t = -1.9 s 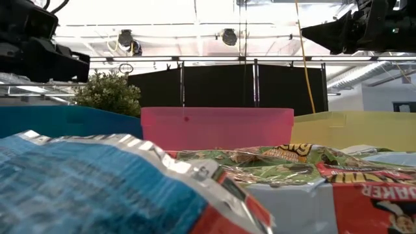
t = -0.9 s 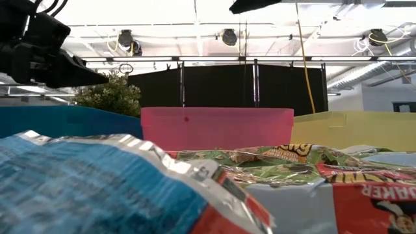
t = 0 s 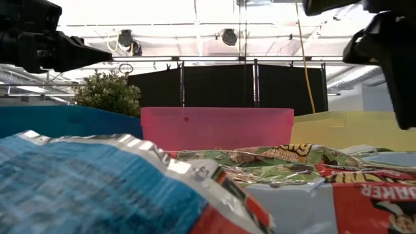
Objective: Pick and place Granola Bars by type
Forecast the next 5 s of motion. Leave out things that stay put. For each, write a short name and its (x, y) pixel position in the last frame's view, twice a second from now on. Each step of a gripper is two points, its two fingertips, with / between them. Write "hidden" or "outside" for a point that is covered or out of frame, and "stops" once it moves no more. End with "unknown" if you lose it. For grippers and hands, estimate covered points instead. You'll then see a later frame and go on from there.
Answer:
light blue granola bar: (393, 162) (393, 160) (392, 158) (365, 84) (262, 23) (157, 57) (106, 79) (97, 89) (95, 94) hidden hidden
robot's left gripper: (112, 55)/(111, 56) (112, 56)/(111, 56) (112, 57)/(111, 57) (112, 59)/(110, 59) (114, 50)/(114, 50) (108, 48)/(109, 48) (94, 38)/(95, 39) (94, 36)/(95, 36) (93, 34)/(94, 34) (95, 38)/(96, 39) (99, 39)/(99, 39)
robot's right gripper: outside/(397, 108) outside/(410, 157) outside outside/(405, 118) (237, 12)/(237, 16) (142, 57)/(143, 58) (100, 76)/(100, 76) (105, 100)/(107, 100) (103, 99)/(106, 100) (125, 43)/(127, 49) outside

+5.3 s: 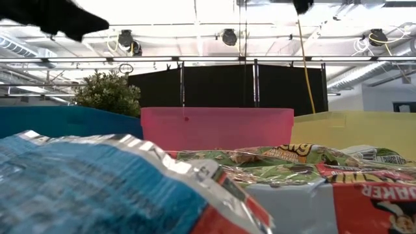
blue and orange granola bar: hidden hidden hidden hidden hidden hidden hidden (230, 119) (160, 34) (107, 95) hidden
robot's left gripper: (110, 26)/(109, 25) (202, 17)/(201, 17) (274, 78)/(268, 79) (273, 110)/(268, 114) (279, 130)/(277, 136) (270, 151)/(268, 164) (266, 160)/(265, 169) (270, 105)/(270, 107) (156, 24)/(155, 25) (109, 99)/(108, 100) (106, 123)/(106, 124)
robot's right gripper: outside (276, 39)/(276, 39) (288, 41)/(288, 41) (288, 41)/(288, 41) (289, 50)/(289, 50) (289, 53)/(289, 53) (286, 48)/(286, 48) (286, 48)/(286, 48) (291, 50)/(291, 50) (291, 52)/(291, 52) (285, 64)/(285, 64)

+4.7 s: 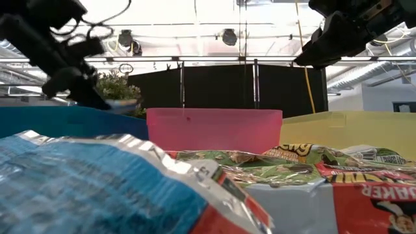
robot's left gripper: (112, 108)/(111, 109) (105, 128)/(104, 130) (104, 128)/(101, 132) (117, 108)/(115, 114) (146, 51)/(141, 47) (135, 67)/(134, 67) (106, 39)/(106, 39) (102, 43)/(101, 43) (108, 49)/(107, 49) (111, 39)/(109, 38) (111, 49)/(110, 48)
robot's right gripper: (288, 54)/(288, 54) (285, 72)/(285, 72) (279, 65)/(279, 65) (274, 58)/(274, 58) (261, 15)/(261, 15) (260, 28)/(260, 28) (265, 19)/(265, 19) (263, 20)/(263, 20) outside outside (333, 133)/(326, 135)

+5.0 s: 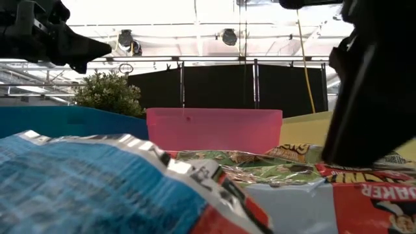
green and orange Chewy granola bar: (309, 157) (308, 157) (307, 157) (318, 157) (326, 157) (333, 157) (350, 155) (287, 64) (196, 57) (132, 70) (103, 90)
red and pale blue Quaker granola bar: (328, 203) (334, 204) (341, 205) stops
robot's left gripper: (111, 49)/(110, 48) (111, 55)/(110, 54) (111, 56)/(109, 55) (111, 57)/(109, 56) (111, 57)/(109, 56) (110, 58)/(109, 57) (110, 62)/(109, 61) (109, 65)/(108, 64) (111, 50)/(110, 49) (112, 47)/(112, 46) (108, 40)/(108, 40)
robot's right gripper: (333, 133)/(326, 135) (341, 88)/(328, 102) (343, 122)/(337, 121) (336, 172)/(332, 162) (391, 224)/(368, 203) (386, 224)/(370, 212) (343, 162)/(339, 161) (255, 59)/(255, 61) (178, 51)/(179, 52) (102, 57)/(103, 58) (94, 82)/(95, 82)

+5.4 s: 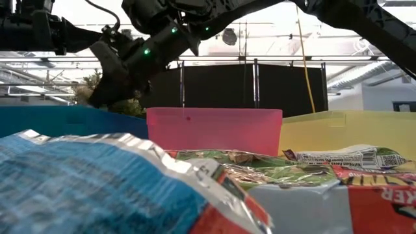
robot's left gripper: (108, 38)/(107, 38) (108, 46)/(107, 45) (107, 50)/(106, 49) (105, 54)/(104, 53) (105, 47)/(104, 47) (105, 44)/(104, 43) (107, 37)/(106, 36) (108, 46)/(107, 45) (108, 44)/(107, 43) (107, 38)/(107, 36) (107, 36)/(107, 35)
robot's right gripper: (93, 97)/(97, 98) (96, 63)/(102, 69) outside outside outside (280, 28)/(280, 28) (279, 33)/(279, 33) (273, 69)/(273, 69) (325, 91)/(317, 92) (329, 129)/(304, 126) (339, 157)/(317, 151)

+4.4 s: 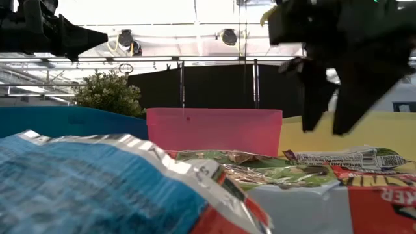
white and purple granola bar with barcode: (348, 159) (349, 159) (351, 158) (306, 63) (242, 54) (198, 95) hidden hidden hidden hidden hidden
robot's right gripper: (326, 122)/(302, 121) (334, 153)/(313, 146) (321, 160)/(309, 157) (302, 77)/(293, 84) (208, 26)/(207, 30) (176, 103)/(176, 104) (182, 112)/(182, 114) (231, 80)/(229, 83) (324, 72)/(324, 72) (374, 95)/(374, 95) (403, 114)/(403, 114)

